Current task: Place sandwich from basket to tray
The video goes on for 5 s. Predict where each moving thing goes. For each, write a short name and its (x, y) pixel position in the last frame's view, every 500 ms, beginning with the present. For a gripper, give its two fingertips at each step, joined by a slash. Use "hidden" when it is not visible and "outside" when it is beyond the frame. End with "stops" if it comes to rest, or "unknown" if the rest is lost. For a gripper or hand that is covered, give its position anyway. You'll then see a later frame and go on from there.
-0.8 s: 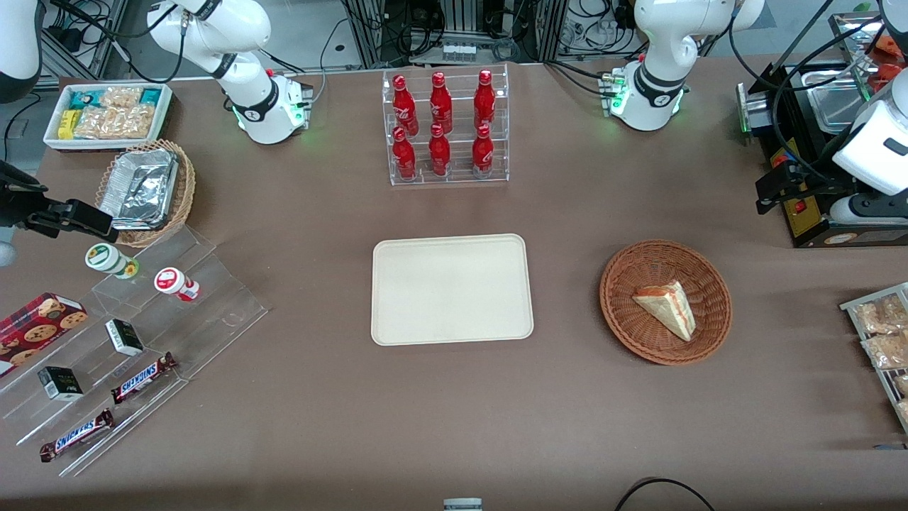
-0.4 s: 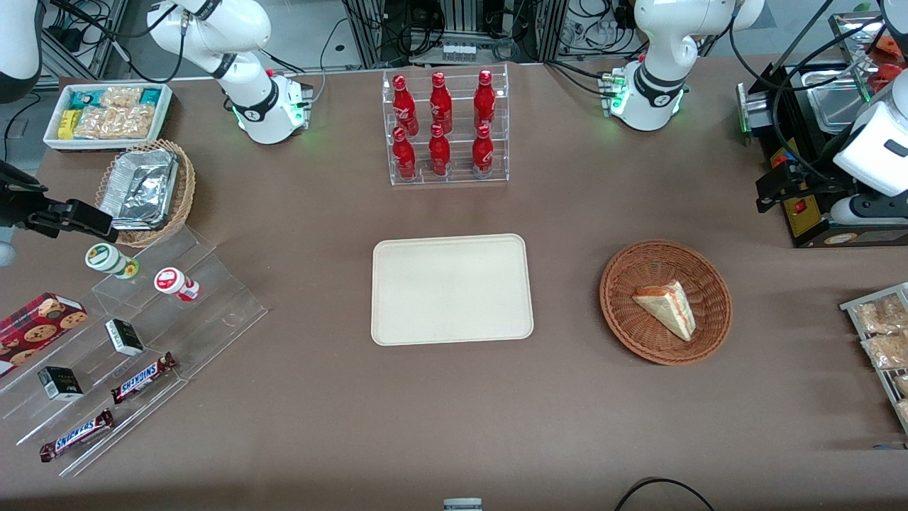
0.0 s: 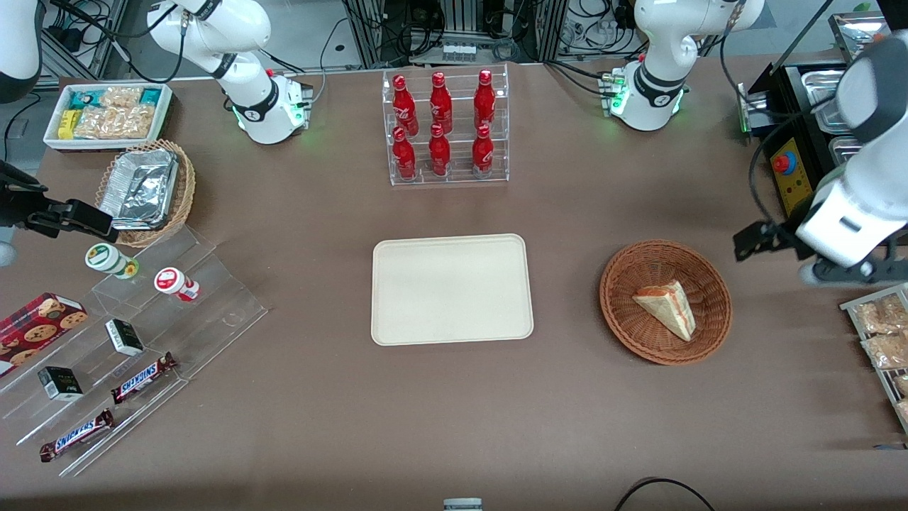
triangular sandwich: (668, 307) (668, 307) (668, 307) (668, 307) (668, 307) (672, 305) (678, 301) (606, 305) (522, 294) (485, 292) (447, 290)
gripper: (740, 255)/(796, 253) (690, 293)/(738, 285) (674, 309)/(710, 291) (662, 305)/(693, 285) (657, 310)/(684, 291) (664, 309)/(676, 300) (677, 295)/(684, 290) (601, 294)/(608, 291) (516, 274)/(523, 274) (459, 277)/(466, 278) (447, 278)/(453, 279)

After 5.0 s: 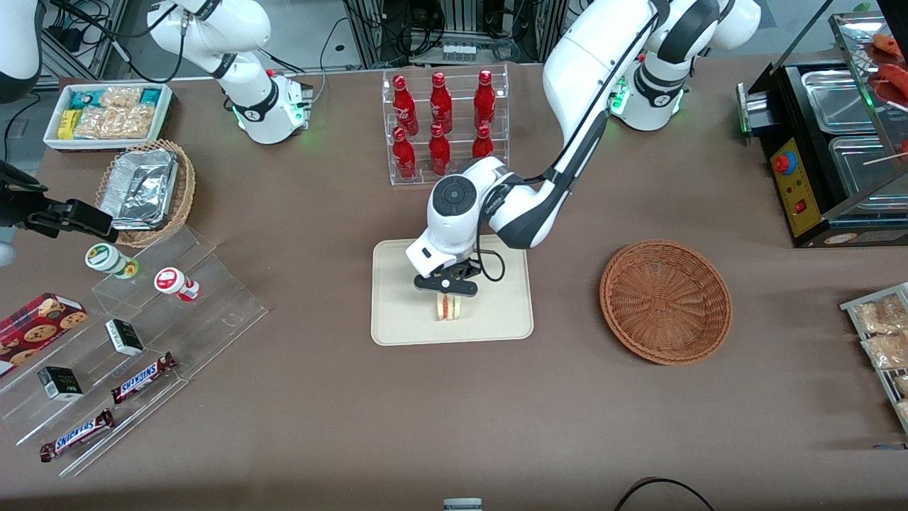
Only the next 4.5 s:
gripper: (447, 278)/(453, 279) (447, 280)/(454, 280) (431, 277)/(464, 282) (431, 277)/(473, 281) (473, 289)/(520, 287) (547, 289)/(599, 281) (639, 282)/(695, 276) (740, 239)/(799, 234) (773, 218)/(830, 213) (761, 217)/(818, 213)

